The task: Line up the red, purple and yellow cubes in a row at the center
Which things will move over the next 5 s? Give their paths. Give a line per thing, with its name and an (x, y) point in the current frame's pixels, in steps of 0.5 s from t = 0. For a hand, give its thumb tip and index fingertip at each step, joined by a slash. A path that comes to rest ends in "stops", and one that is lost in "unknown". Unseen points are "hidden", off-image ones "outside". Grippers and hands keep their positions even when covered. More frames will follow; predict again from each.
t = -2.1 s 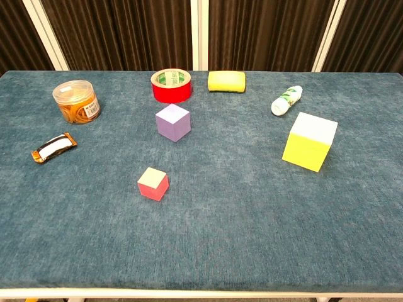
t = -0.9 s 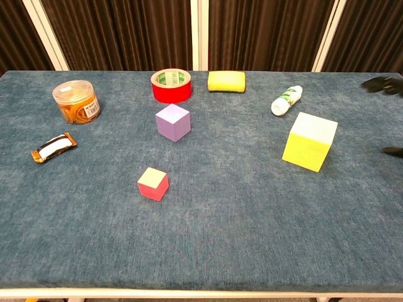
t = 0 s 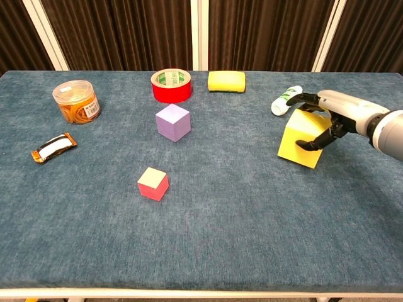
yellow cube: (305, 138) (249, 121) (227, 128) (224, 135) stops
purple cube: (173, 122) (173, 122) (173, 122) (173, 122) (173, 122) (173, 122) (173, 122) (173, 122) (171, 125) (170, 129) (170, 135)
left robot hand: outside outside outside outside outside (79, 105)/(116, 61) (130, 123)/(165, 91) (156, 130)/(185, 106) (159, 131)/(177, 108) (159, 136)/(170, 110) (162, 143)/(169, 116)
right robot hand: (297, 142)/(287, 104) (244, 128)/(222, 91) (224, 138)/(200, 98) (267, 120)/(241, 68) (321, 84)/(296, 23) outside outside outside outside outside outside

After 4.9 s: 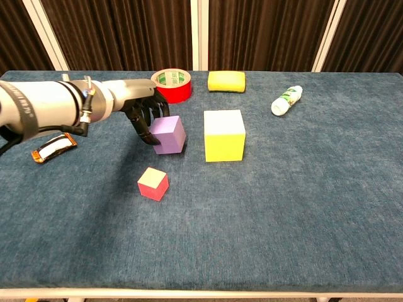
purple cube: (167, 135) (181, 136) (188, 139) (190, 143) (190, 143) (191, 142) (190, 141) (190, 141) (190, 141) (194, 140) (196, 140)
left robot hand: (159, 143)/(167, 116) (174, 145)/(178, 118) (180, 148)/(185, 120) (182, 154)/(195, 117) (187, 153)/(203, 104) (197, 148)/(209, 98) (189, 147)/(204, 97) (163, 138)/(186, 88) (167, 139)/(190, 92) (177, 140)/(200, 94) (163, 140)/(189, 93)

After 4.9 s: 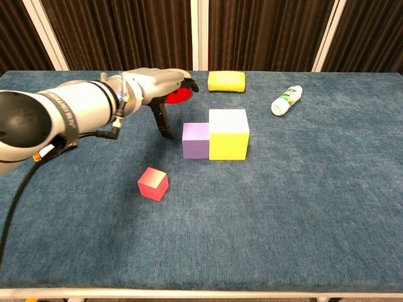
red cube: (153, 184) (153, 184) (153, 184) (153, 184) (151, 181) (149, 158) (152, 139) (161, 139) (166, 143) (168, 145) (168, 146)
left robot hand: (173, 138)/(196, 91) (124, 150)/(161, 103) (138, 179)/(166, 144) (149, 192)/(168, 167) (151, 190)/(164, 170) (150, 164)/(158, 145) (156, 143)/(160, 126) (166, 142)/(169, 127) (171, 145)/(174, 129) (170, 147)/(181, 116) (155, 147)/(170, 108)

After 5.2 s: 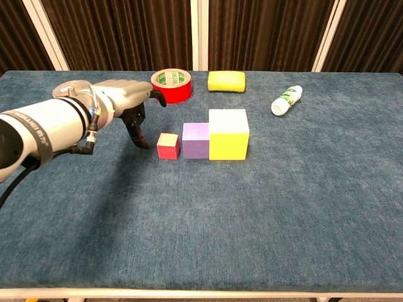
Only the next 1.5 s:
left robot hand: (148, 147)/(164, 106) (157, 150)/(174, 108) (159, 148)/(176, 106) (163, 146)/(180, 104)

